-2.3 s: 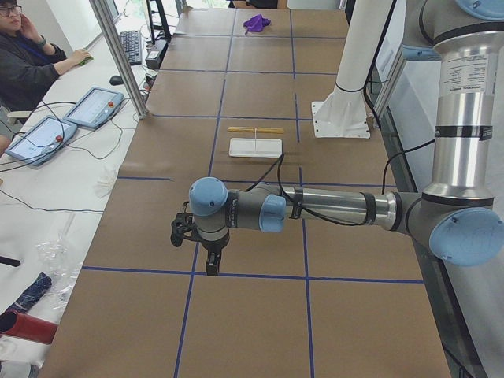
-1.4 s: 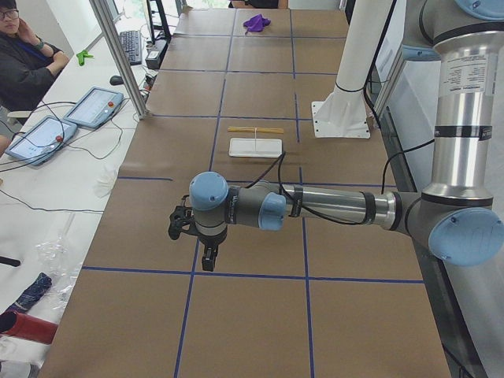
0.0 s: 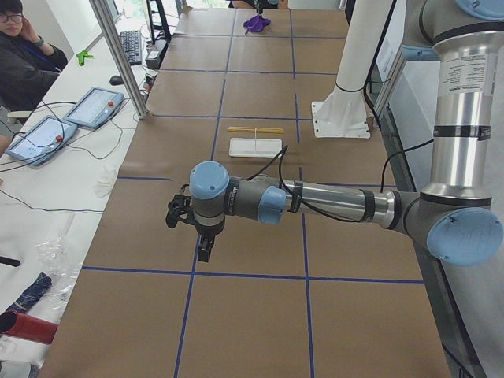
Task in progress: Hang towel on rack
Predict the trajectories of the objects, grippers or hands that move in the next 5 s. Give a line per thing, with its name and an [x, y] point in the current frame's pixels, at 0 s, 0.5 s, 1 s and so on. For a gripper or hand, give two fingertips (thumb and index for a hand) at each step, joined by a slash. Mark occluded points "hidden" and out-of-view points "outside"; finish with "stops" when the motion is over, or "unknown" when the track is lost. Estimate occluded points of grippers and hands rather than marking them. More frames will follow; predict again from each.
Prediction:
purple towel: [256, 24] [256, 24] [256, 24] [256, 24] [256, 24] [238, 13] [220, 2] [212, 11] [204, 20] [198, 30] [210, 38]
robot's left gripper: [206, 257]/[214, 230] [206, 256]/[214, 229] [204, 255]/[213, 228] [204, 255]/[212, 228] [203, 253]/[211, 227] [201, 251]/[209, 225] [190, 239]/[202, 214] [174, 216]/[188, 192] [173, 198]/[184, 175] [179, 170]/[186, 147] [186, 138]/[186, 113]
robot's right gripper: [260, 20]/[258, 14] [259, 20]/[256, 14] [261, 21]/[259, 15] [261, 22]/[260, 17] [260, 20]/[260, 20] [248, 11]/[248, 11] outside outside [195, 4]/[195, 3] [204, 22]/[204, 22] [223, 38]/[223, 38]

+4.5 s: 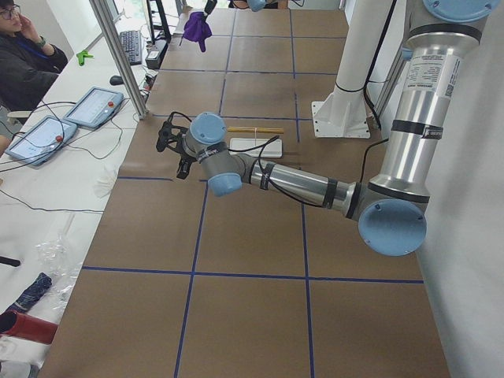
purple towel: [197, 29] [209, 37] [221, 46] [228, 51] [229, 52] [229, 53] [229, 53] [230, 53] [231, 59] [233, 70] [235, 81]
robot's left gripper: [179, 172]/[187, 149] [184, 141]/[185, 117] [205, 103]/[199, 80] [222, 83]/[215, 61] [230, 74]/[223, 53] [232, 71]/[225, 52] [233, 68]/[227, 51] [231, 63]/[229, 55] [230, 59]/[230, 59] stops
robot's right gripper: [202, 21]/[202, 21] [222, 36]/[222, 37] [230, 44]/[230, 45] [234, 47]/[233, 47] [236, 47]/[236, 47] [236, 46]/[236, 47] [236, 46]/[235, 47] [236, 46]/[235, 46] [236, 46]/[236, 46] [237, 42]/[236, 46] [240, 37]/[238, 44]

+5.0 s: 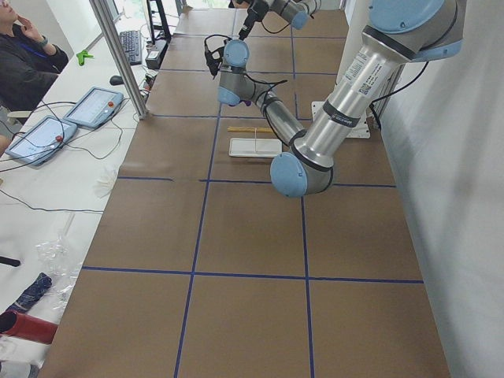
purple towel: [235, 82] [234, 89] [237, 99] [240, 110] [247, 119] [252, 128] [249, 134] [251, 138] stops
robot's left gripper: [230, 59]/[230, 58] [232, 59]/[232, 59] [237, 63]/[237, 62] [243, 89]/[243, 89] [252, 109]/[252, 109] [254, 120]/[254, 120] [250, 131]/[250, 130] [248, 141]/[249, 134] [245, 149]/[247, 132] [224, 171]/[231, 156] [202, 219]/[214, 201]
robot's right gripper: [240, 37]/[238, 44] [230, 27]/[230, 30] [230, 27]/[229, 23] [234, 23]/[233, 16] [239, 19]/[236, 9] [240, 19]/[237, 10] [240, 20]/[238, 11] [243, 21]/[240, 12] [247, 17]/[244, 7] [251, 11]/[248, 2] [249, 9]/[246, 2]

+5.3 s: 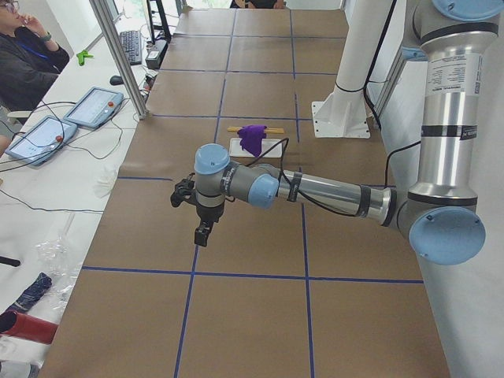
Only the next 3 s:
hand on the right: [22, 24]/[17, 15] [34, 24]/[32, 15] [43, 24]/[42, 16] [42, 24]/[38, 16] [38, 21]/[33, 13] [34, 18]/[27, 10] [33, 20]/[24, 15]
robot's left gripper: [203, 245]/[215, 223] [215, 267]/[223, 241] [222, 273]/[227, 246] stops

